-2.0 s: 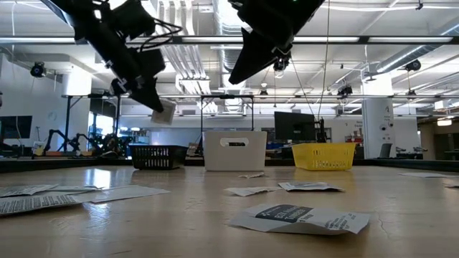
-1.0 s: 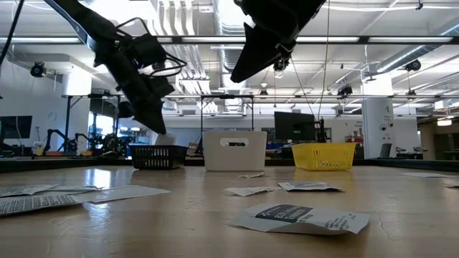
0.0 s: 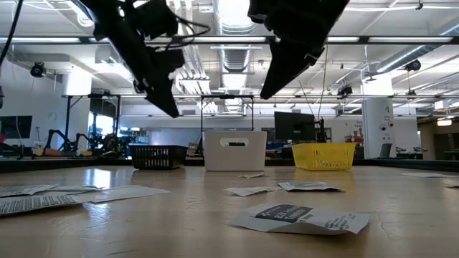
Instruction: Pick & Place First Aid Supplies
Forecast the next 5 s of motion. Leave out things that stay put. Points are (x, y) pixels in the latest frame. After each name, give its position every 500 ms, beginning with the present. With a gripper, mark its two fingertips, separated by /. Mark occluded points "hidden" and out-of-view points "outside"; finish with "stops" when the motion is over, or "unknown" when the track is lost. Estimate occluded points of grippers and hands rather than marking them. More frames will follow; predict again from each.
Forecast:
robot's left gripper: (174, 115)/(176, 115) (194, 85)/(194, 85) (217, 80)/(217, 80) (238, 127)/(238, 127) (241, 157)/(241, 157) (246, 165)/(246, 165) (242, 174)/(242, 174) (242, 165)/(242, 165) (232, 177)/(232, 177) (228, 183)/(228, 183) (227, 185)/(227, 185)
robot's right gripper: (264, 97)/(265, 97) (287, 119)/(288, 118) (303, 136)/(303, 136) (288, 132)/(288, 132) (270, 120)/(270, 120) (264, 118)/(264, 118) (266, 134)/(266, 134) (268, 147)/(268, 147) (266, 147)/(266, 147) (268, 166)/(265, 163) (265, 180)/(258, 172)

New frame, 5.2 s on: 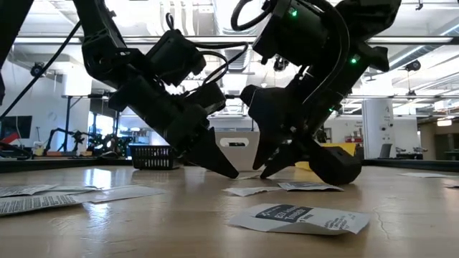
small wrapped bandage: (247, 176) (246, 175) (239, 171) (233, 170) (232, 157) (249, 138) (271, 117) (296, 108) (307, 130) hidden hidden
creased white packet: (251, 191) (247, 191) (235, 190) stops
towelette packet with dark label: (310, 187) (306, 186) (297, 186) stops
robot's left gripper: (226, 186)/(226, 186) (225, 188)/(225, 188) (225, 175)/(225, 175) (228, 165)/(228, 165) (208, 127)/(208, 127) (179, 101)/(179, 101) (172, 100)/(172, 100) stops
robot's right gripper: (262, 185)/(256, 178) (257, 177)/(255, 174) (252, 170)/(252, 170) (248, 169)/(248, 169) (246, 162)/(246, 162) (249, 120)/(249, 120) (263, 96)/(263, 96) (305, 108)/(305, 108) (320, 136)/(320, 136) (320, 137)/(321, 137) (306, 123)/(311, 124)

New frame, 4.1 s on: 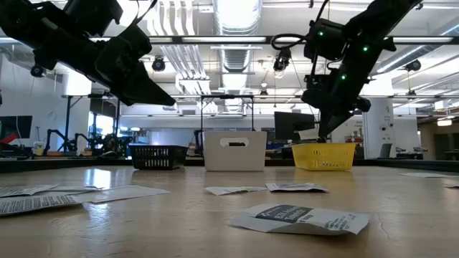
white printed wipe packet: (23, 191) (23, 191) (23, 191) (23, 191) (23, 191) (23, 191) (23, 191) (23, 190) (36, 187) (95, 182) (140, 178)
flat white packet: (73, 188) (73, 188) (73, 188) (73, 188) (73, 188) (73, 188) (73, 188) (74, 188) (89, 187) (134, 183) (163, 180)
long white bandage wrapper: (54, 194) (54, 194) (54, 194) (54, 194) (54, 194) (54, 194) (54, 194) (55, 194) (68, 192) (111, 188) (145, 183)
robot's left gripper: (173, 102)/(173, 102) (172, 102)/(172, 102) (172, 101)/(172, 101) (175, 94)/(174, 89) (153, 71)/(147, 60) (55, 46)/(31, 20) outside outside outside (65, 205)/(65, 205) (110, 204)/(110, 204)
robot's right gripper: (320, 137)/(321, 137) (320, 137)/(322, 137) (302, 113)/(306, 115) (300, 79)/(301, 82) (306, 50)/(306, 54) (294, 56)/(293, 60) (254, 52)/(255, 56) (237, 74)/(238, 77) (234, 76)/(235, 78) (213, 103)/(215, 105) (200, 107)/(202, 109)

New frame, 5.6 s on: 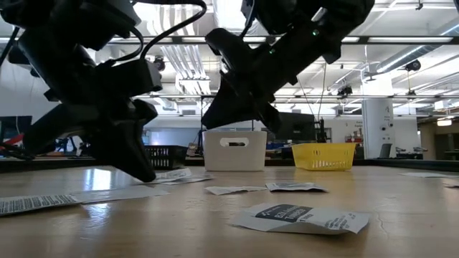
white printed wipe packet: (168, 176) (169, 176) (171, 176) (171, 176) (174, 176) (180, 171) (179, 168) (181, 148) (194, 110) (216, 95) (251, 91)
flat white packet: (188, 178) (189, 177) (190, 177) (190, 177) (194, 177) (198, 178) stops
long white bandage wrapper: (170, 181) (171, 181) (173, 181) (174, 181) (176, 181) (179, 181) stops
robot's left gripper: (139, 205)/(139, 205) (141, 204)/(141, 204) (142, 204)/(142, 204) (141, 204)/(141, 204) (146, 201)/(146, 201) (152, 198)/(152, 198) (157, 177)/(157, 177) (152, 127)/(152, 127) (157, 57)/(157, 57) (169, 59)/(167, 57) (174, 68)/(173, 64)
robot's right gripper: (202, 123)/(205, 126) (195, 107)/(198, 109) (181, 134)/(183, 136) (188, 138)/(190, 140) (188, 157)/(196, 163) (179, 163)/(188, 172) (182, 166)/(182, 166) (184, 155)/(184, 155) (204, 104)/(204, 104) (221, 87)/(221, 87) (258, 95)/(258, 95)

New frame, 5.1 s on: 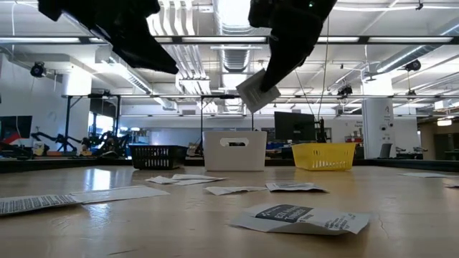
white printed wipe packet: (258, 91) (258, 100) (233, 87) (222, 82) (221, 82) (200, 100) (185, 116) (172, 132) (164, 141) hidden hidden
robot's left gripper: (176, 72)/(175, 66) (185, 73)/(182, 66) (208, 85)/(204, 78) (215, 79)/(213, 74) (212, 78)/(212, 78) (198, 97)/(198, 97) (168, 94)/(168, 94) (165, 120)/(165, 120) (162, 131)/(162, 131) (158, 127)/(162, 127) (178, 109)/(180, 108)
robot's right gripper: (264, 91)/(264, 91) (261, 102)/(261, 102) (233, 89)/(233, 89) (227, 82)/(227, 82) (227, 82)/(227, 82) (244, 73)/(247, 77) (273, 83)/(274, 86) (284, 101)/(285, 103) (285, 101)/(286, 103) (287, 99)/(288, 101) (295, 92)/(296, 95)

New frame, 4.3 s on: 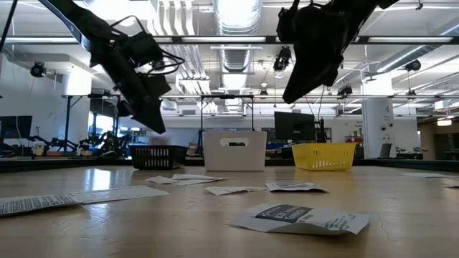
flat white packet: (199, 178) (199, 178) (199, 178) (199, 178) (199, 178) (199, 178) (197, 178) (194, 178) (193, 178) (191, 178) (189, 178)
robot's left gripper: (160, 131)/(162, 130) (169, 113)/(173, 113) (182, 106)/(182, 104) (178, 95)/(177, 93) (176, 119)/(175, 118) (180, 157)/(179, 156) (167, 175)/(167, 175) (160, 182)/(160, 182) (153, 188)/(153, 188) stops
robot's right gripper: (286, 100)/(287, 102) (291, 96)/(292, 98) (289, 77)/(289, 80) (275, 76)/(275, 80) (280, 87)/(280, 91) (252, 105)/(252, 108) (226, 131)/(227, 132) (225, 164)/(225, 162) (225, 148)/(222, 143) (234, 182)/(222, 171) (221, 183)/(212, 172)

